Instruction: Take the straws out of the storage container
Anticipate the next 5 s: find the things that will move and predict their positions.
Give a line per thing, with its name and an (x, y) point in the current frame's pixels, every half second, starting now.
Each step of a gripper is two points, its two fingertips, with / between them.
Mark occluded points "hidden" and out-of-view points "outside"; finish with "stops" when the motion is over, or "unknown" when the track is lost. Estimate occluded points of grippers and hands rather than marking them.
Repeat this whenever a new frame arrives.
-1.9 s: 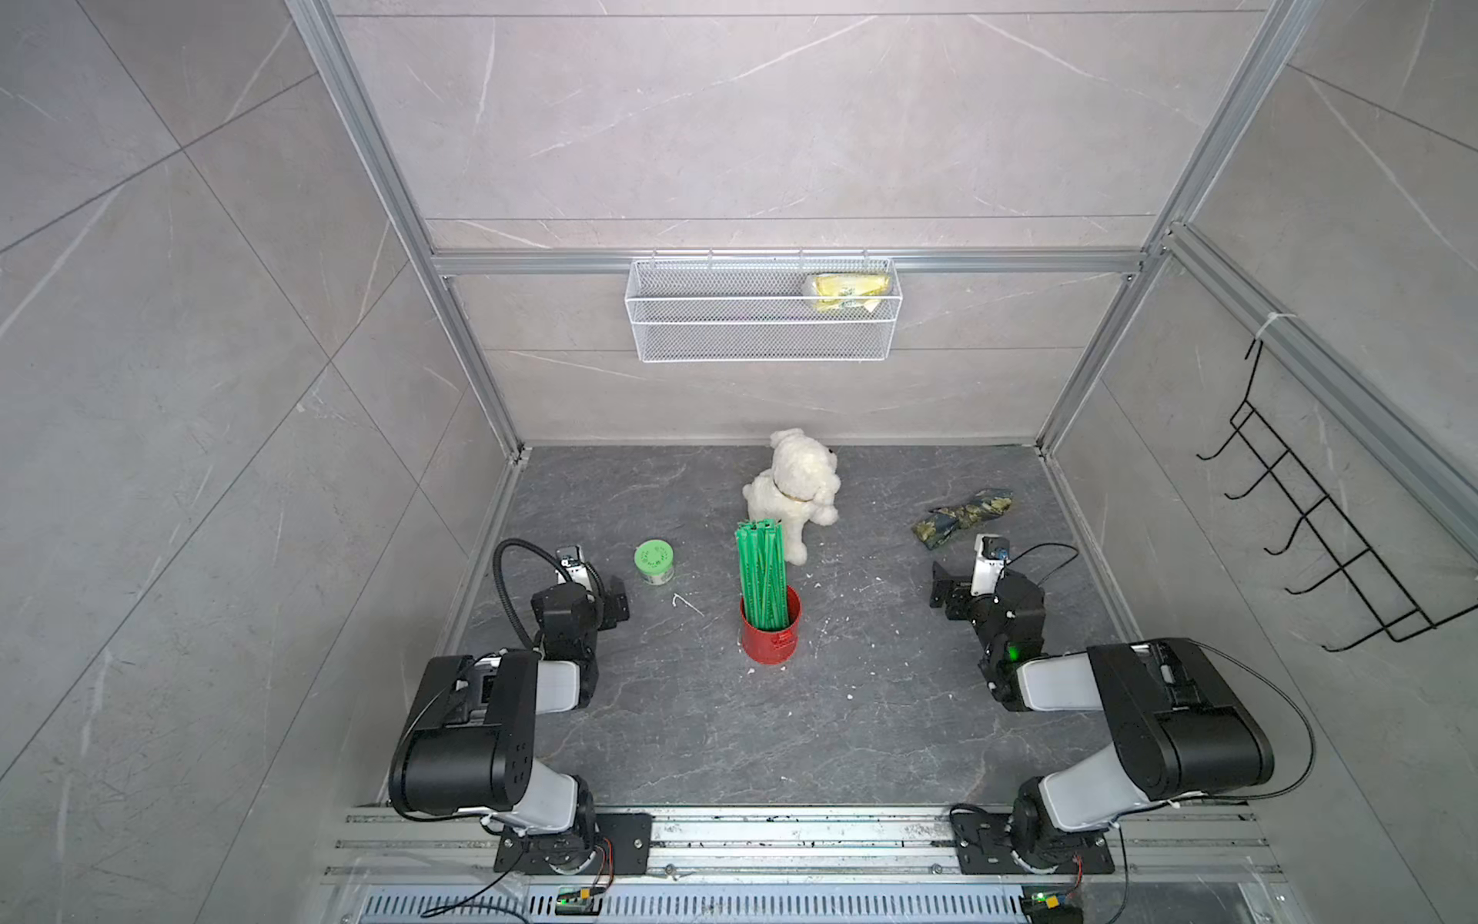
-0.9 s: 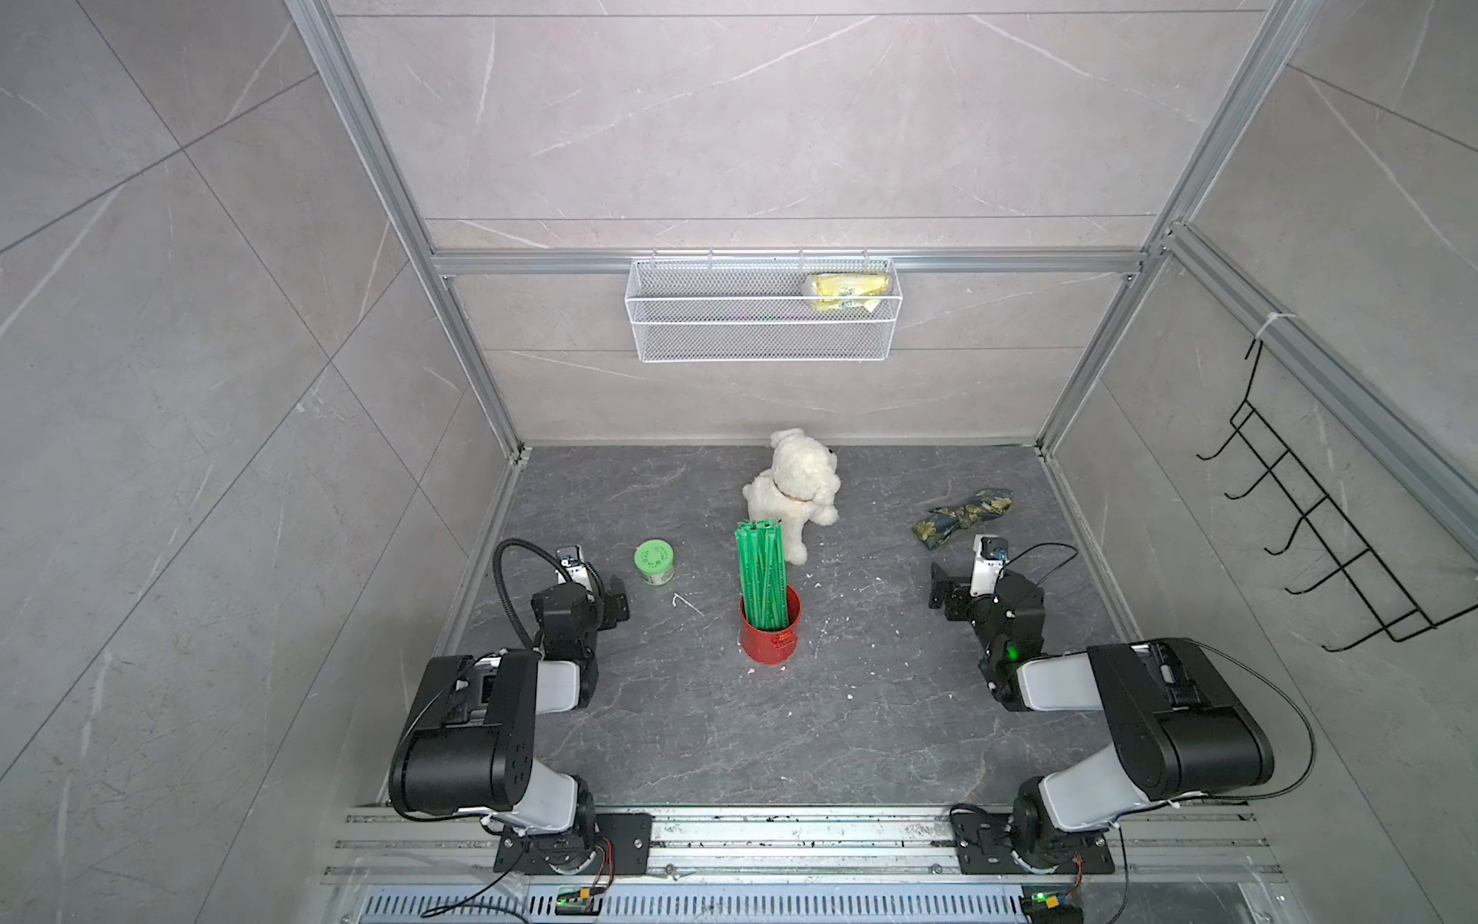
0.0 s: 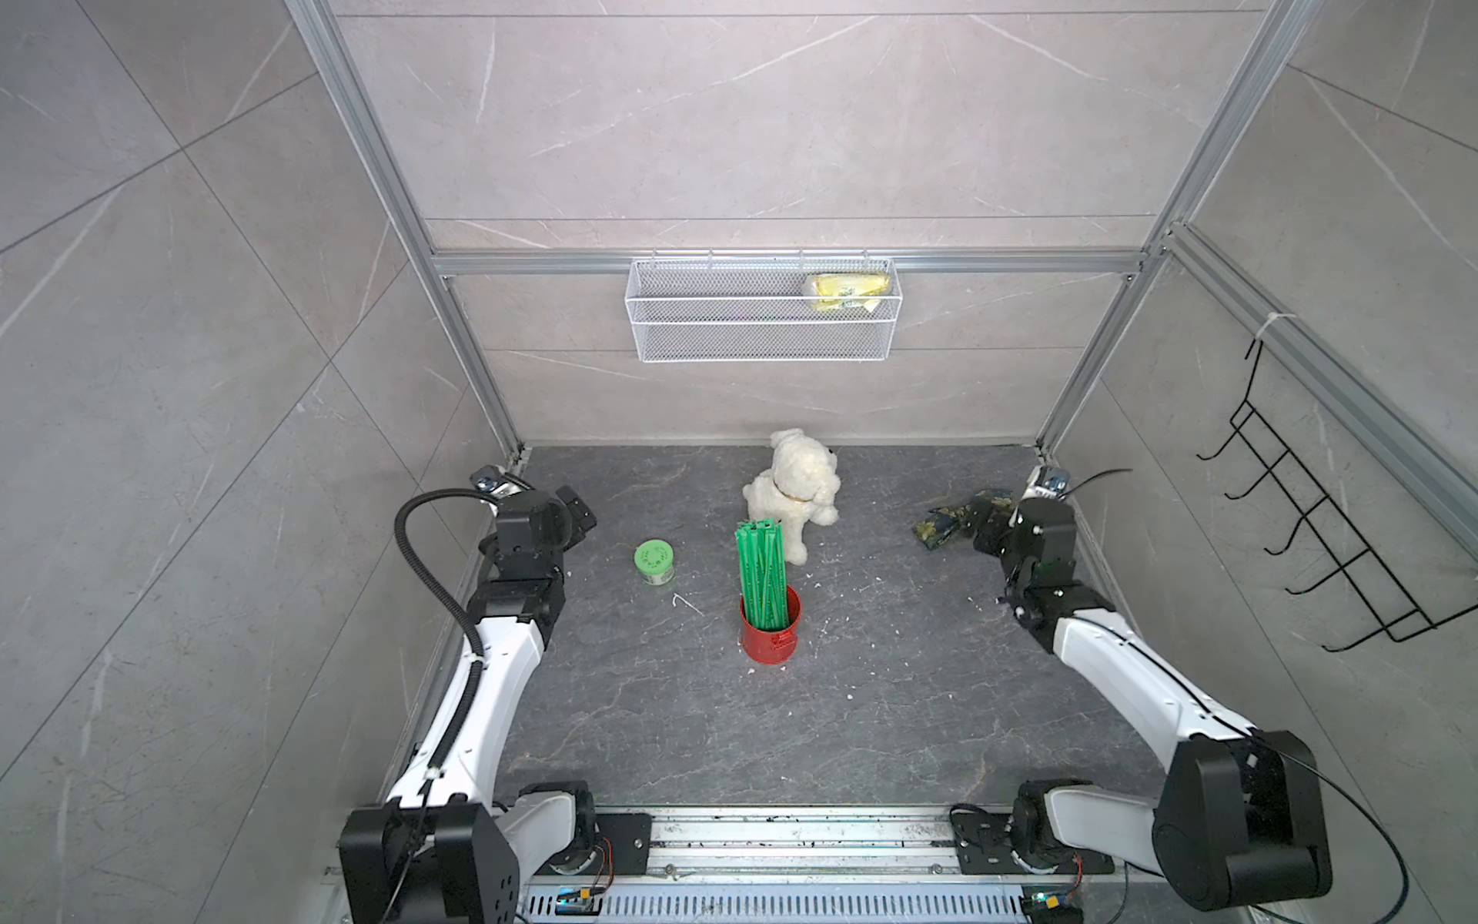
left gripper: (594, 522)/(568, 490) (623, 553)/(609, 523) (643, 567)/(636, 539) (650, 570)/(643, 542) stops
right gripper: (970, 543)/(972, 504) (907, 591)/(900, 551) (845, 618)/(830, 582) (807, 614)/(795, 578) (791, 603)/(783, 568) (781, 596)/(775, 565) (778, 594)/(774, 565) stops

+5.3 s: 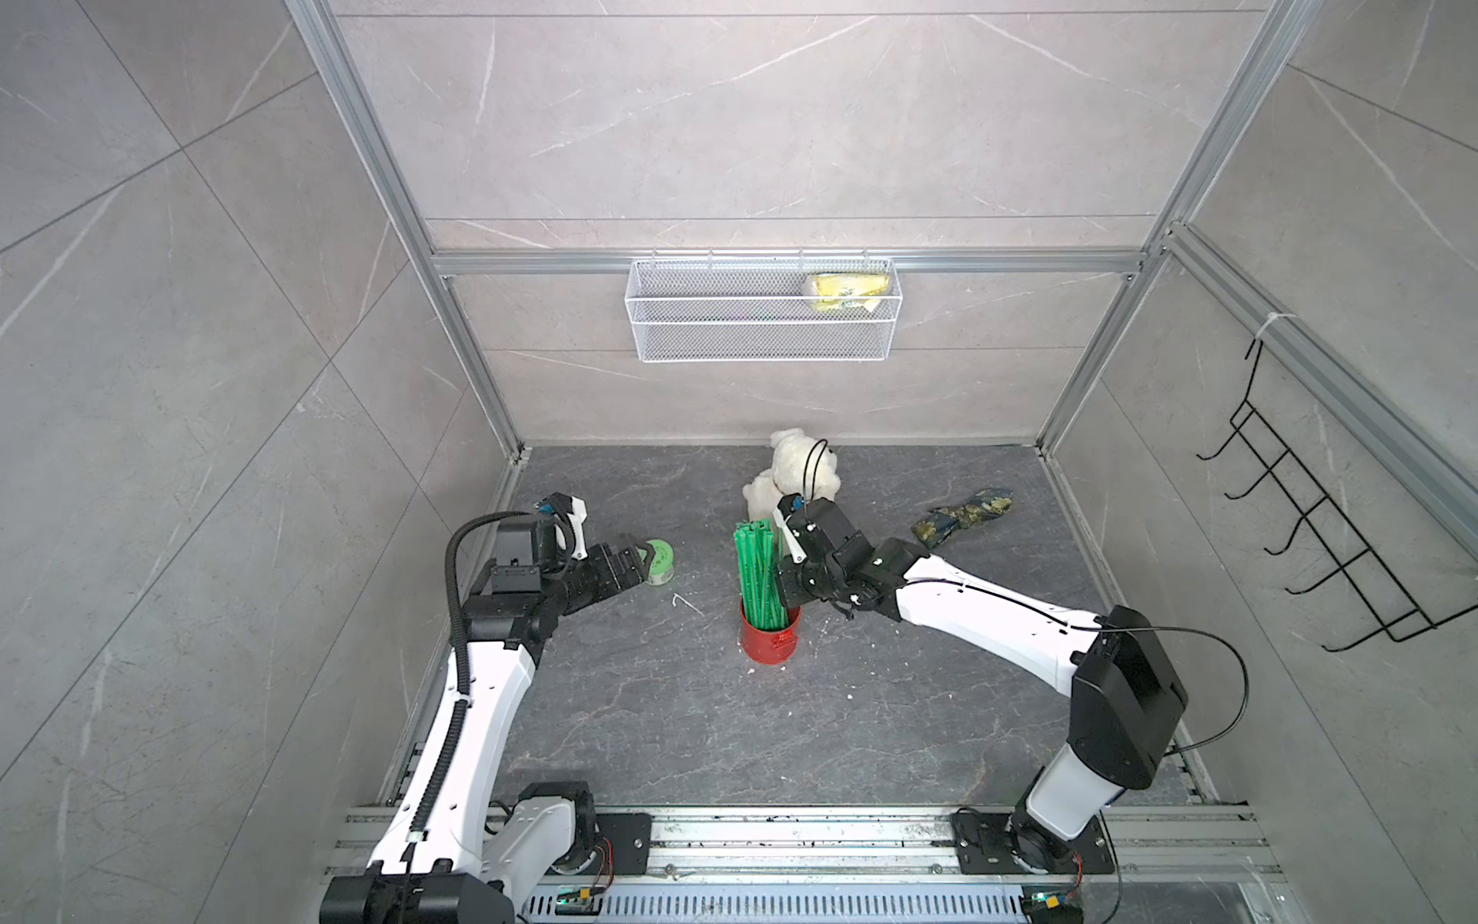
green straw: (781, 577) (790, 571) (800, 559) (830, 560) (868, 625) (876, 670) stops
right gripper: (781, 584)/(778, 577) (790, 578)/(788, 571) (800, 565)/(798, 558) (831, 562)/(829, 553) (860, 607)/(862, 602) (866, 637)/(870, 634) (864, 639)/(868, 637) (861, 638)/(873, 635) (860, 628)/(882, 626) (837, 618)/(850, 609) (796, 613)/(792, 592)

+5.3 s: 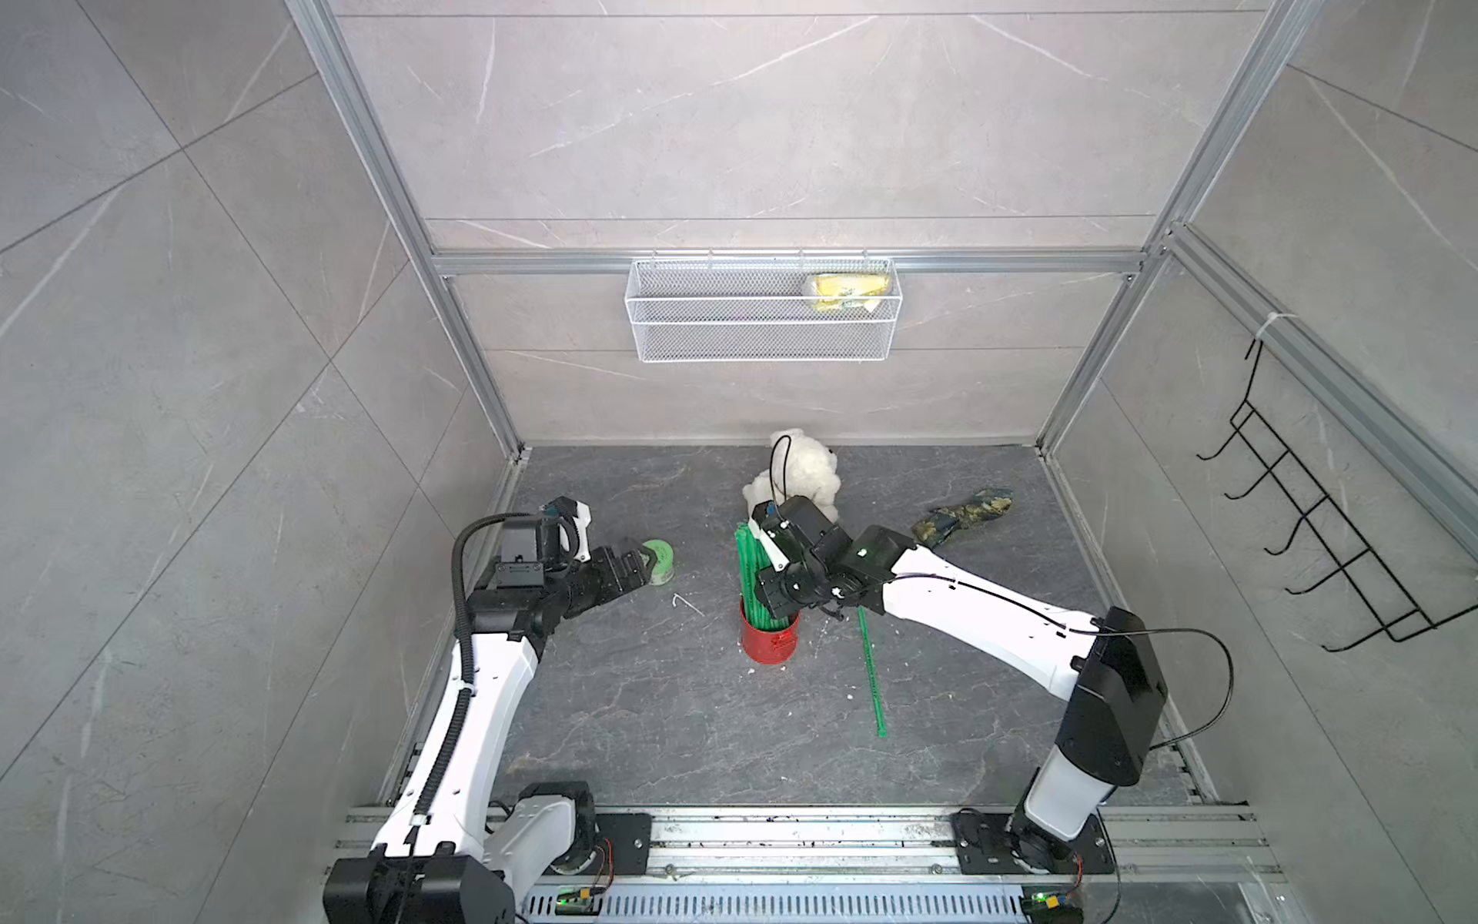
green straw: (769, 577) (769, 577) (769, 577) (769, 577) (769, 577) (769, 577) (770, 570) (783, 553) (825, 538) (888, 594) (910, 639)
right gripper: (771, 610)/(757, 582) (769, 603)/(755, 575) (767, 594)/(755, 568) (764, 589)/(755, 568) (762, 580)/(757, 571) (764, 577)/(760, 571) (770, 570)/(766, 563) (783, 550)/(781, 543) (825, 524)/(824, 516) (879, 569)/(884, 565) (906, 605)/(910, 602)

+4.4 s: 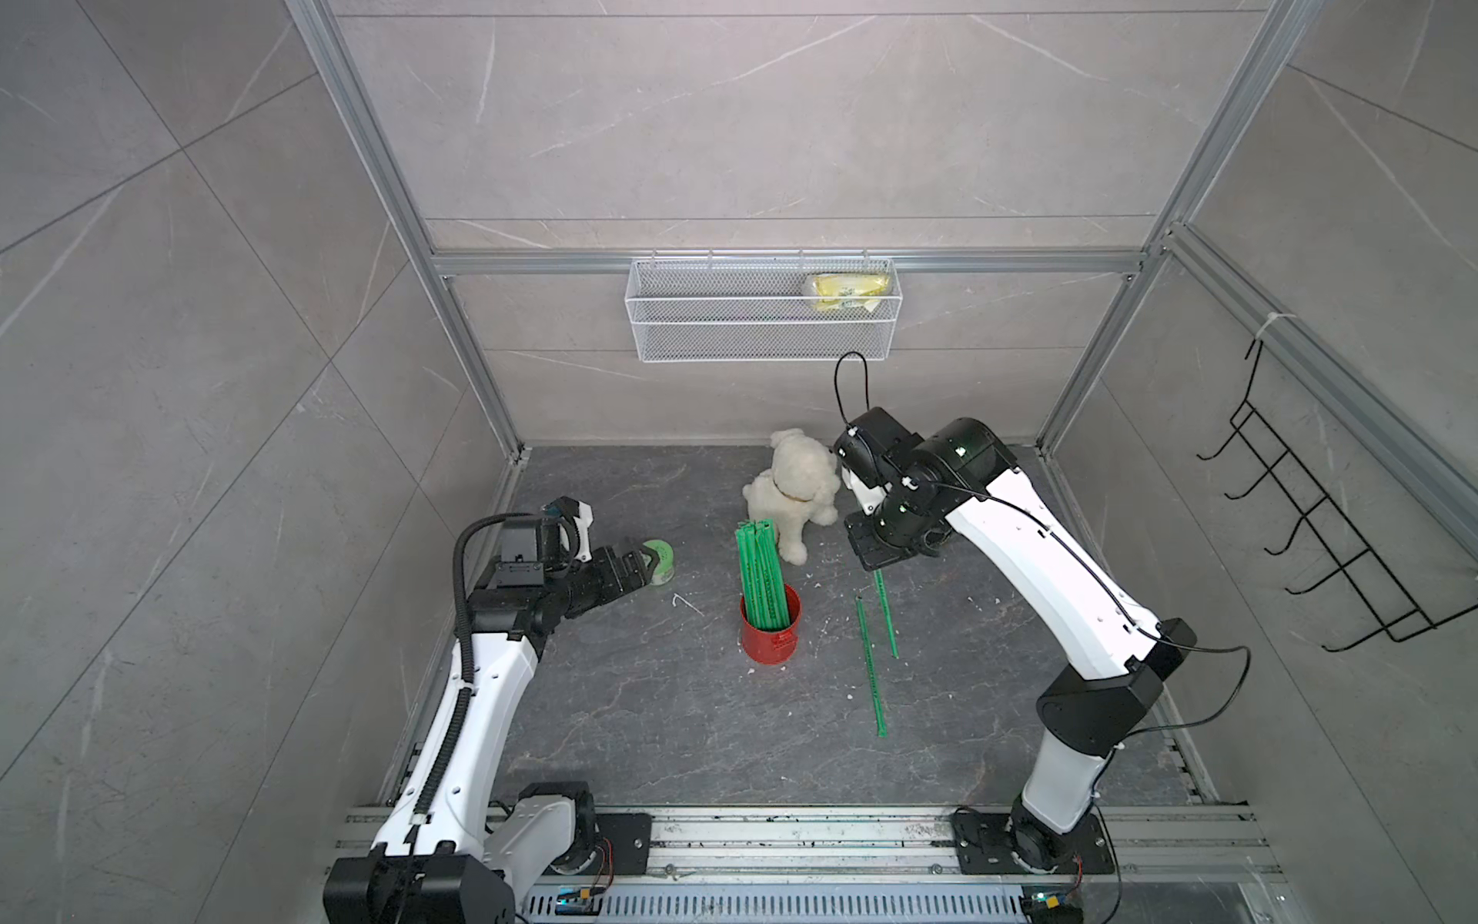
green straw: (882, 584) (910, 634) (899, 649) (896, 659) stops
right gripper: (873, 561)/(878, 557) (905, 600)/(910, 598) (894, 614)/(899, 612) (888, 624)/(892, 622) (881, 630)/(897, 627) (882, 623)/(904, 621) (840, 618)/(843, 601) (791, 611)/(775, 579) (766, 593)/(753, 563) stops

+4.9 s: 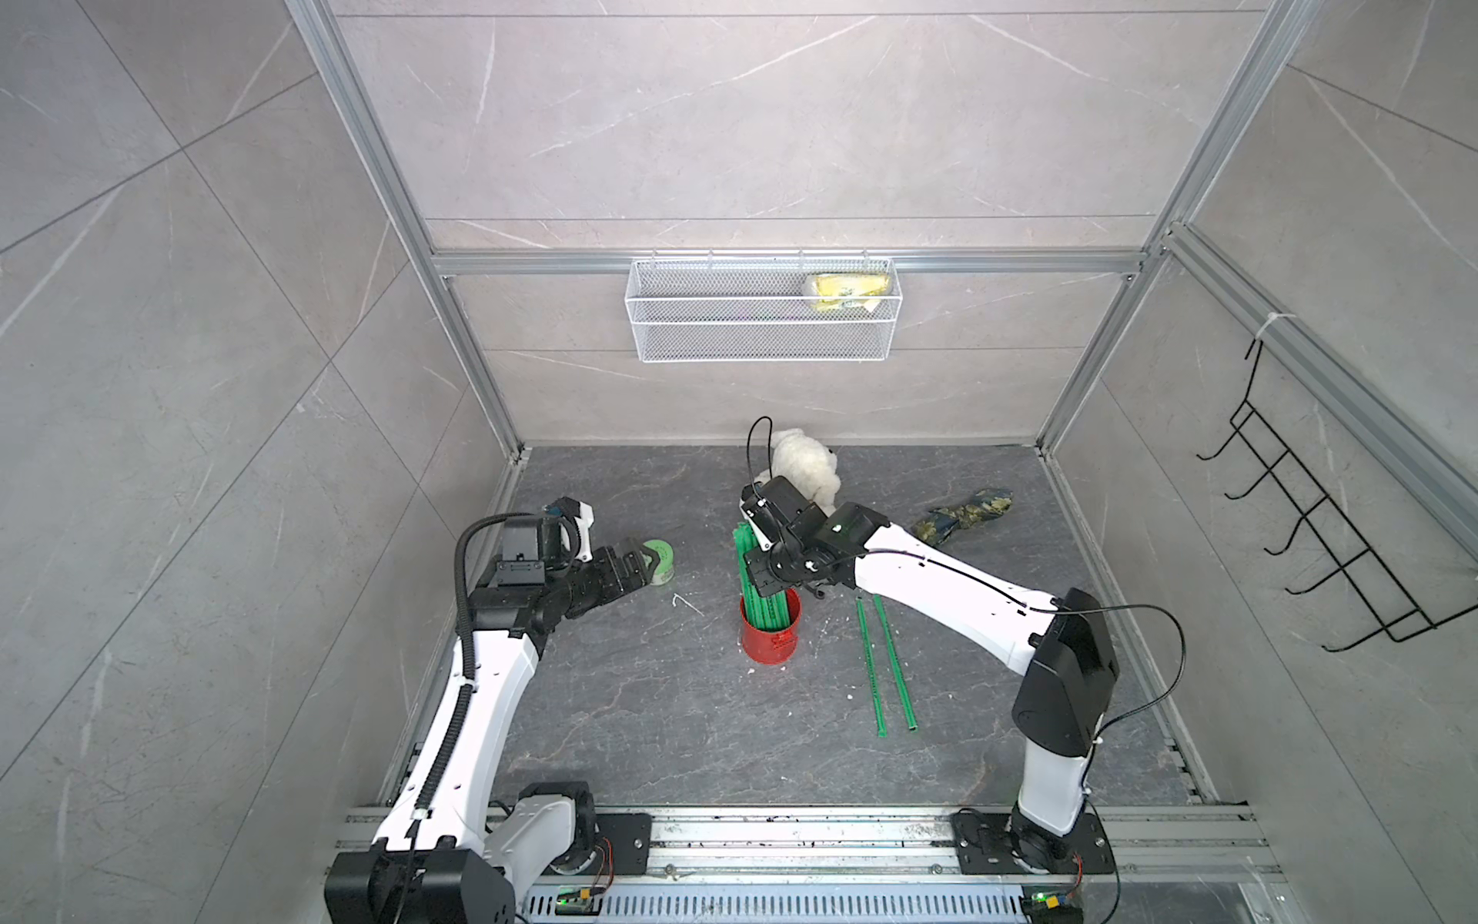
green straw: (769, 575) (769, 575) (769, 575) (772, 572) (779, 558) (813, 537) (875, 537) (940, 553) (945, 619) (933, 647) (927, 667)
right gripper: (760, 584)/(748, 559) (761, 581)/(752, 563) (762, 578)/(757, 567) (770, 574)/(765, 565) (781, 559)/(776, 550) (814, 540)/(811, 531) (874, 536)/(874, 528) (938, 543)/(940, 537) (942, 589)/(947, 584) (928, 605)/(933, 603) (918, 615)/(923, 613)

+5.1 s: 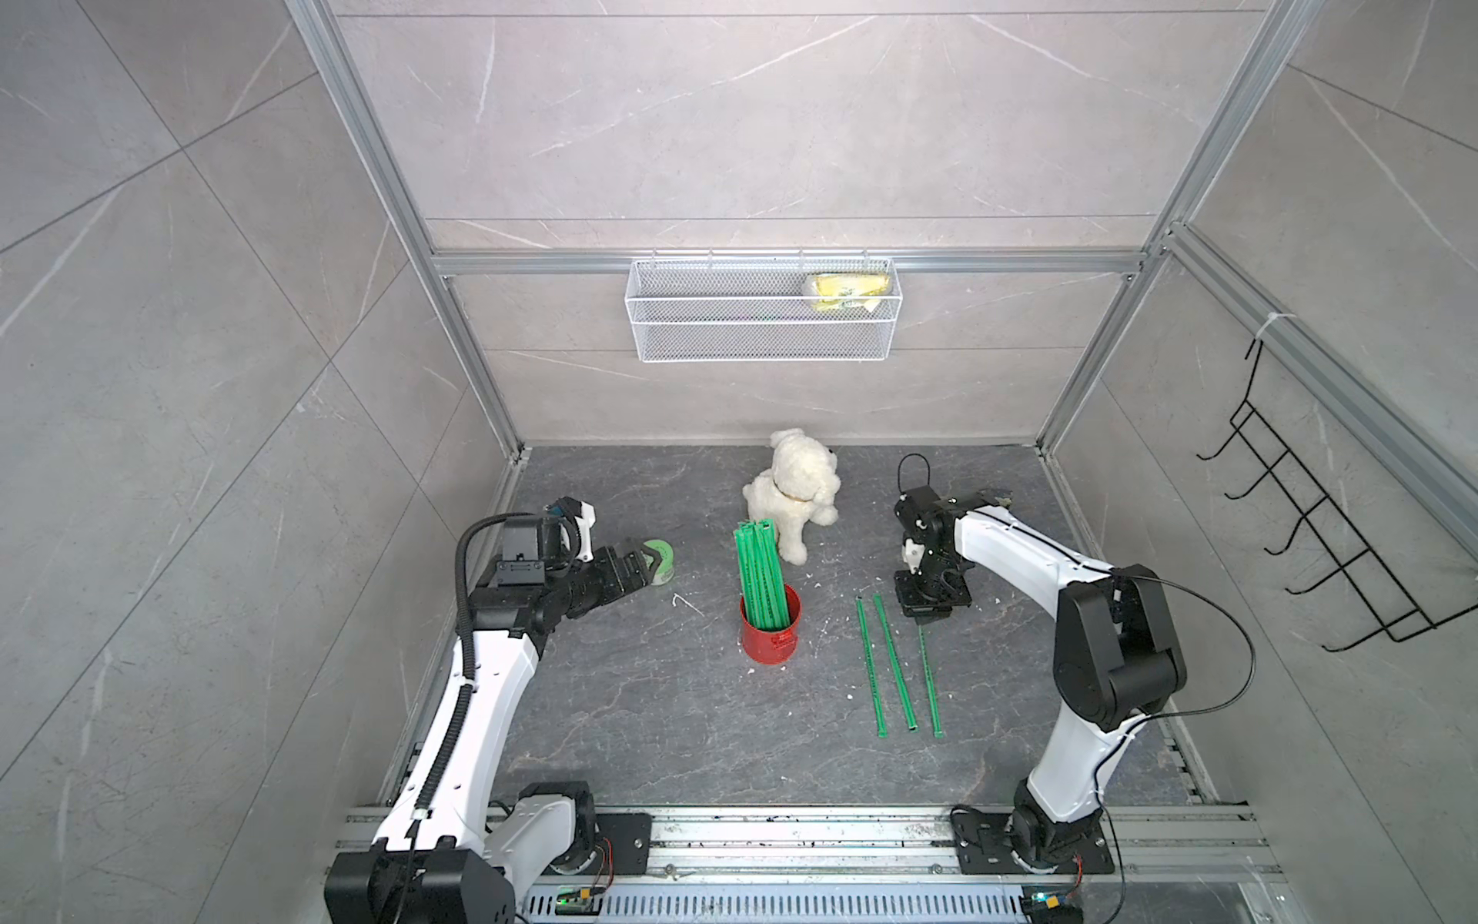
right gripper: (917, 617)/(921, 614) (912, 624)/(919, 621) (905, 618)/(923, 616) (865, 616)/(874, 604) (814, 615)/(806, 589) (783, 609)/(767, 577) (771, 600)/(757, 568) (767, 595)/(754, 566) (763, 590)/(753, 567) stops

